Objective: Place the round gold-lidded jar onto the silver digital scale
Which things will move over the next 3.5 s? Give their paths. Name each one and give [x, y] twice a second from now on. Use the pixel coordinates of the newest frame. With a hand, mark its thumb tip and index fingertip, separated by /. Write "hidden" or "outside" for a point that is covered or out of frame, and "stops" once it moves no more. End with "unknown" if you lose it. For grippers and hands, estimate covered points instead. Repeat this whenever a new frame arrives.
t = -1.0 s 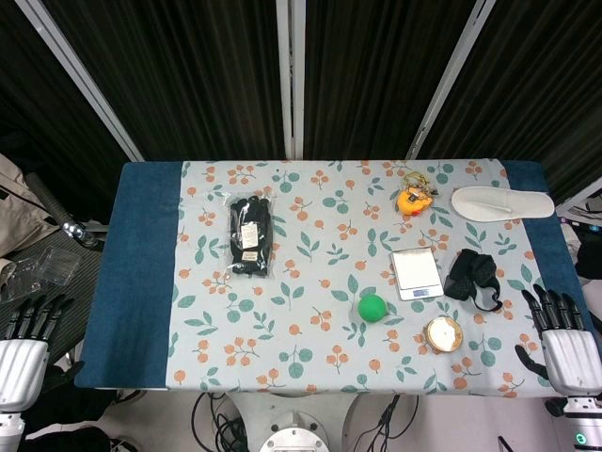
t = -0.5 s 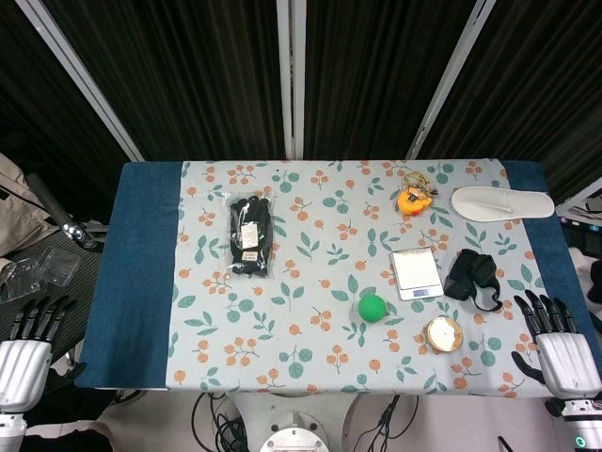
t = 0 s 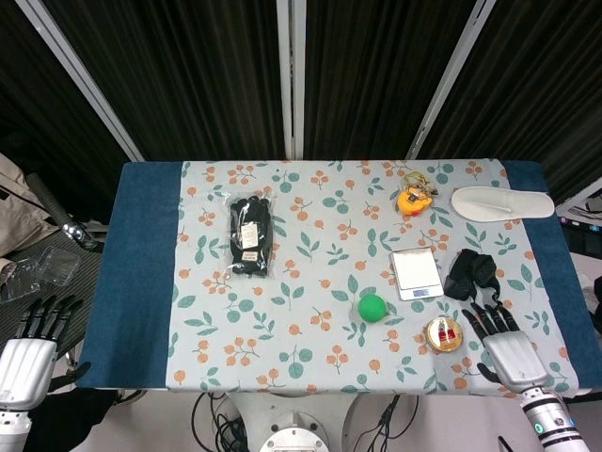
round gold-lidded jar: [444, 334] [444, 334] [444, 334] [439, 299] [424, 269] stops
right robot hand: [479, 365]/[463, 311] [452, 360]/[434, 311] [441, 354]/[426, 319] [435, 316]/[423, 282] [421, 285]/[410, 252] [419, 288]/[407, 249] [442, 299]/[432, 249] [477, 315]/[472, 262]

